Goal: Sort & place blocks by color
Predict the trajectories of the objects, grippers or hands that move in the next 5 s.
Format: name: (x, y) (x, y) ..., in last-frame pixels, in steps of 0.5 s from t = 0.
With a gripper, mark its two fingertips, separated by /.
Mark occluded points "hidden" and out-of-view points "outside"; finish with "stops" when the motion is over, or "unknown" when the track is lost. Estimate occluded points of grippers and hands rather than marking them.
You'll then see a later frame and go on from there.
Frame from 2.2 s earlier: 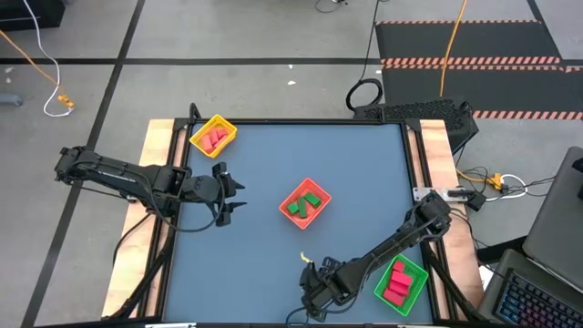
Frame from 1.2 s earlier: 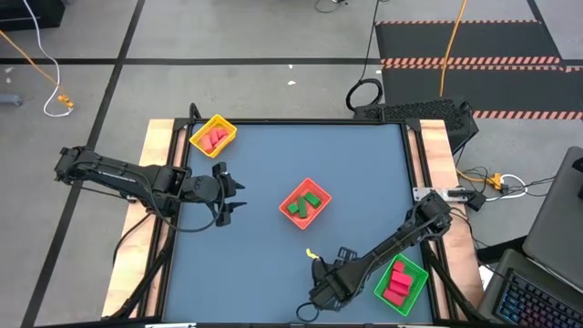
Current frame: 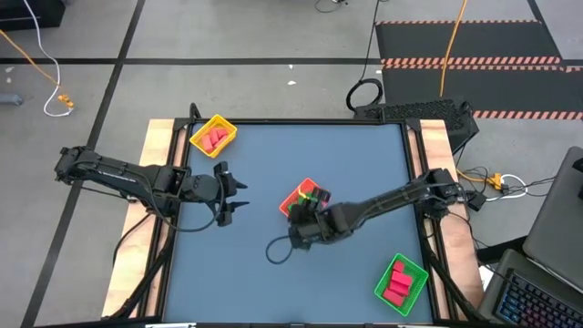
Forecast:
robot's left gripper: (247, 188)/(249, 202) (248, 188)/(249, 202) (248, 188)/(249, 202) (249, 185)/(251, 200) (252, 187)/(253, 202) (242, 190)/(242, 205) (226, 187)/(226, 187) (227, 187)/(227, 187) (228, 190)/(228, 190) stops
robot's right gripper: (297, 217)/(301, 210) (304, 213)/(307, 206) (302, 211)/(305, 204) (299, 212)/(306, 198) (301, 214)/(307, 200) (314, 206)/(319, 194) (344, 195)/(344, 195) (352, 192)/(352, 192) (357, 192)/(357, 192) (362, 196)/(362, 196) (362, 198)/(362, 198)

